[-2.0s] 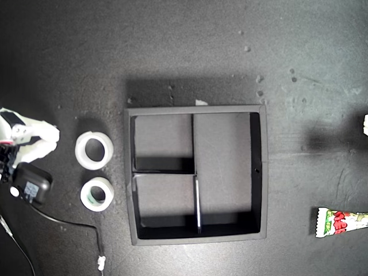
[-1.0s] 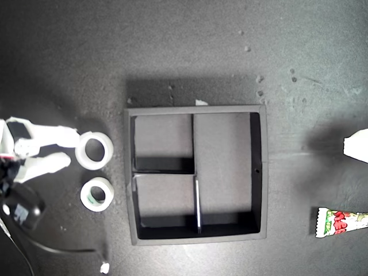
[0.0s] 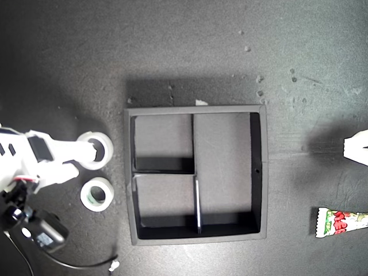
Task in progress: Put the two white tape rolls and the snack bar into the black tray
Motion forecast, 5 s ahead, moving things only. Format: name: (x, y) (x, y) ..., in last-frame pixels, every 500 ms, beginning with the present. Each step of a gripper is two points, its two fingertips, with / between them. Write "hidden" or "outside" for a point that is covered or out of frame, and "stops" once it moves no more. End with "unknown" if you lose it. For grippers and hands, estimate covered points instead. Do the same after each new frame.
larger white tape roll: (94, 150) (91, 150) (85, 136) (98, 137) (133, 139) (152, 142) (156, 145) stops
snack bar in colourful wrapper: (366, 221) (366, 221) (366, 221) (366, 221) (366, 221) (366, 221) (366, 221) (366, 220) (366, 220) (364, 207) (361, 182)
robot's left gripper: (82, 168)/(91, 158) (83, 161)/(90, 153) (82, 150)/(83, 148) (94, 152)/(96, 150) (131, 156)/(133, 154) (138, 165)/(140, 163) (140, 169)/(147, 162) (123, 162)/(130, 155) (101, 158)/(106, 150) (92, 165)/(98, 158) (73, 175)/(78, 169)
robot's right gripper: (339, 153)/(339, 153) (338, 156)/(338, 155) (353, 177)/(352, 156) (352, 210)/(347, 189) (361, 245)/(355, 221) (367, 244)/(364, 218) outside/(367, 214) (367, 252)/(365, 227) (363, 229)/(363, 218) (359, 231)/(359, 229) (357, 191)/(358, 189)

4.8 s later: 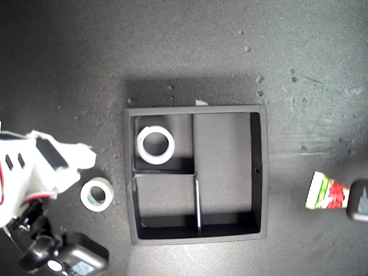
snack bar in colourful wrapper: (363, 199) (357, 157) (346, 130) (336, 101) (343, 82) (335, 83) (340, 85) (346, 87) (335, 88) (299, 109) (253, 121)
robot's left gripper: (79, 171)/(84, 165) (69, 181)/(73, 175) (61, 188)/(65, 183) (59, 184)/(62, 179) (52, 190)/(56, 184) (54, 193)/(57, 188) (52, 189)/(56, 184) (56, 192)/(59, 187) (60, 202)/(64, 198) (86, 204)/(91, 200) (91, 202)/(97, 197)
robot's right gripper: (357, 208)/(358, 206) (352, 161)/(353, 159) (338, 132)/(339, 130) (323, 105)/(324, 103) (335, 83)/(336, 82) (323, 95)/(323, 94) (325, 100)/(326, 99) (337, 86)/(338, 85) (326, 93)/(326, 91) (285, 122)/(284, 122) (243, 133)/(241, 133)

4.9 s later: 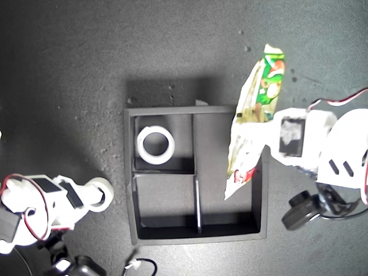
smaller white tape roll: (97, 194) (97, 193) (96, 192) (92, 191) (112, 199) (137, 206) (156, 207) (163, 207) (166, 203) stops
snack bar in colourful wrapper: (253, 120) (251, 124) (248, 127) (235, 141) (225, 148) (221, 152) stops
robot's left gripper: (89, 200)/(95, 196) (91, 204)/(97, 199) (92, 200)/(98, 194) (92, 201)/(95, 199) (96, 194)/(99, 191) (127, 213)/(130, 211) (144, 217)/(148, 215) (138, 226)/(150, 220) (101, 187)/(103, 184) (78, 156)/(79, 154) (75, 150)/(76, 149)
robot's right gripper: (245, 133)/(244, 132) (241, 137)/(240, 136) (242, 139)/(240, 139) (234, 158)/(230, 157) (242, 161)/(229, 161) (265, 143)/(265, 143) (294, 127)/(294, 127) (302, 128)/(302, 128) (346, 124)/(346, 124) (350, 120)/(350, 120) (350, 119)/(350, 119)

